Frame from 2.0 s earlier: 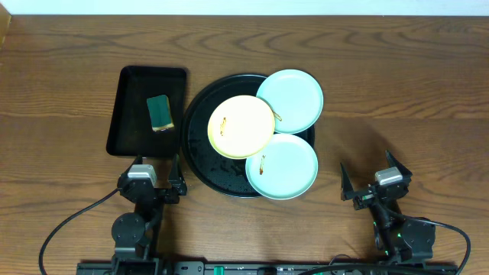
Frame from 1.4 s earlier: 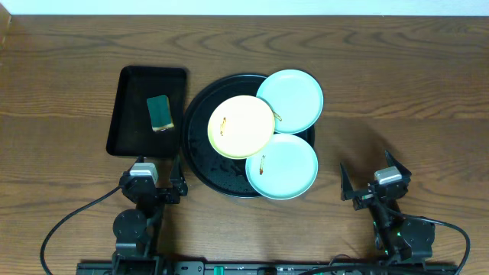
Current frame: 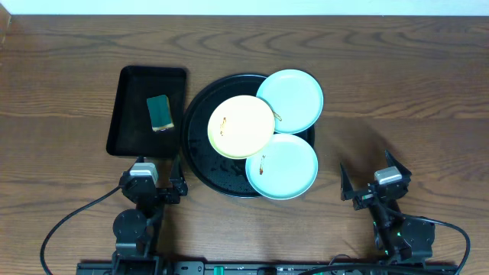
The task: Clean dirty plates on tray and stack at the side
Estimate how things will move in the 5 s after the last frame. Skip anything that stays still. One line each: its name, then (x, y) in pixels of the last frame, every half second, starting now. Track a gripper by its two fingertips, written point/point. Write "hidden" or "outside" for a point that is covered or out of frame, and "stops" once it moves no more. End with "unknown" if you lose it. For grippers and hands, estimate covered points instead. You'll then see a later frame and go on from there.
robot's left gripper: (145, 157)/(179, 157) (145, 157)/(179, 157) (145, 157)/(179, 157) (145, 157)/(179, 157) (145, 157)/(179, 157) (145, 156)/(179, 157) (152, 155)/(185, 159) (141, 138)/(180, 146) (132, 102)/(170, 101) (129, 113)/(165, 104) (140, 121)/(167, 111)

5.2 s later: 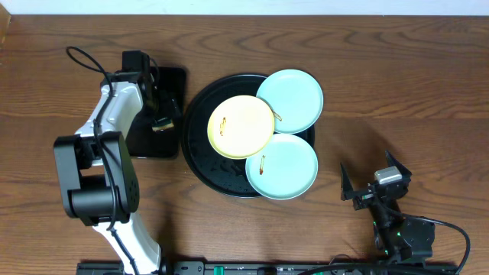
robot's left gripper: (149, 122)/(175, 114) (149, 123)/(171, 117) (147, 122)/(168, 117) (156, 121)/(158, 121) (145, 111)/(167, 106) (146, 108)/(168, 103) (156, 103)/(157, 103) (147, 111)/(167, 106) stops
robot's right gripper: (342, 163)/(383, 152) (342, 163)/(383, 152) (342, 163)/(383, 152) (342, 163)/(383, 152) (342, 163)/(383, 152) (342, 163)/(383, 152) (342, 163)/(383, 152) (342, 163)/(383, 152) (342, 163)/(383, 152) (348, 154)/(390, 144) (316, 133)/(346, 125)

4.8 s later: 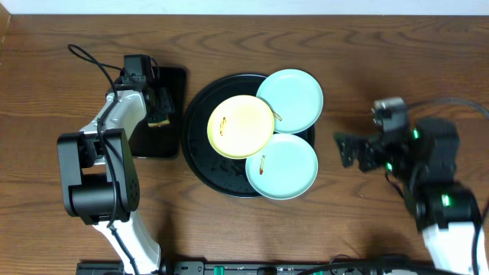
green and yellow sponge: (157, 110) (157, 110) (157, 111) (157, 112) (157, 112) (157, 112) (157, 112) (157, 112) (157, 112) (155, 106) (150, 89)
yellow plate: (241, 127) (241, 127) (241, 127) (240, 127) (239, 127) (237, 127) (237, 124) (238, 118) (239, 112) stops
robot's left gripper: (146, 109)/(167, 104) (148, 109)/(165, 105) (148, 110)/(165, 106) (148, 111)/(165, 107) (148, 111)/(165, 107) (148, 111)/(165, 107) (148, 111)/(165, 107) (148, 111)/(165, 107) (146, 112)/(167, 107) (156, 108)/(158, 107) (145, 83)/(147, 83)
robot's right gripper: (335, 133)/(372, 124) (286, 143)/(317, 136) (272, 109)/(303, 103) (267, 119)/(285, 118) (267, 123)/(276, 123) (269, 126)/(270, 126) (268, 126)/(271, 126) (269, 121)/(269, 121) (272, 98)/(272, 98) stops

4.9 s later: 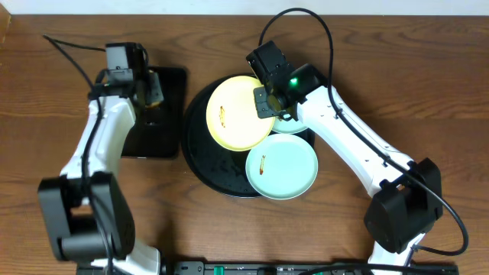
green and yellow sponge: (151, 89) (148, 86) (150, 82) (152, 79) (160, 80) (143, 90) (144, 92) (173, 87) (200, 93) (213, 105) (218, 118)
yellow plate: (241, 113) (241, 115) (240, 116) (238, 116) (245, 115) (245, 117) (248, 119) (243, 121) (240, 124) (238, 128) (238, 130)
robot's left gripper: (146, 86)/(148, 85) (145, 83)/(147, 83) (142, 77)/(144, 77) (140, 76)/(142, 75) (159, 77)/(161, 77) (139, 88)/(141, 87) (141, 89)/(143, 88) (170, 75)/(172, 74) (207, 93)/(209, 94) (209, 101)/(211, 101) (217, 119)/(218, 119)
robot's right gripper: (273, 102)/(273, 102) (273, 102)/(273, 102) (275, 104)/(275, 104) (271, 108)/(271, 108) (279, 106)/(279, 106) (279, 108)/(279, 108) (282, 110)/(282, 110) (275, 117)/(275, 117) (274, 115)/(274, 115) (269, 124)/(269, 124) (270, 125)/(270, 125)

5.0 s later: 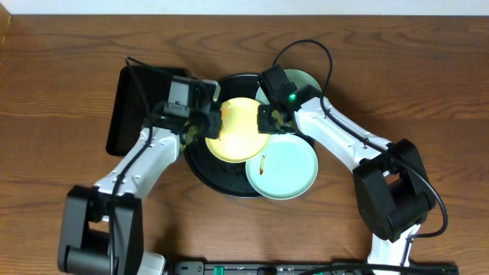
green and yellow sponge: (218, 118) (227, 128) (227, 130) (228, 131) (228, 128) (227, 124) (227, 121) (226, 118) (226, 115) (226, 112) (228, 108)
robot's left gripper: (217, 119)/(218, 119) (227, 128)/(228, 129) (226, 133)/(228, 134) (226, 133)/(227, 133) (225, 129)/(227, 129) (226, 123)/(228, 124) (223, 120)/(225, 120) (224, 116)/(225, 116) (224, 113)/(225, 113) (224, 110)/(226, 110) (227, 104)/(229, 104)

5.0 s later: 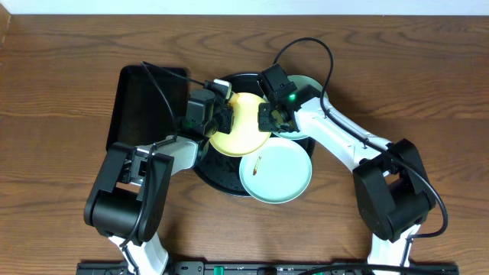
green and yellow sponge: (228, 108) (229, 105) (233, 93) (185, 95) (146, 97) (147, 101) (147, 104) stops
yellow plate: (240, 125) (240, 125) (239, 128) (241, 106) (243, 89) (241, 89) (240, 90) (261, 87) (377, 71) (381, 94) (369, 103)
robot's left gripper: (227, 104)/(229, 104) (229, 100)/(230, 101) (233, 87)/(234, 88) (185, 60)/(187, 60) (142, 100)/(144, 100) (145, 105)/(147, 104) stops
robot's right gripper: (271, 122)/(271, 122) (270, 122)/(270, 122) (269, 122)/(269, 122) (269, 108)/(269, 108) (267, 66)/(267, 66) (246, 73)/(246, 73) (248, 70)/(248, 70) (298, 60)/(298, 60) (423, 71)/(423, 71) (418, 97)/(418, 97) (385, 101)/(406, 103)

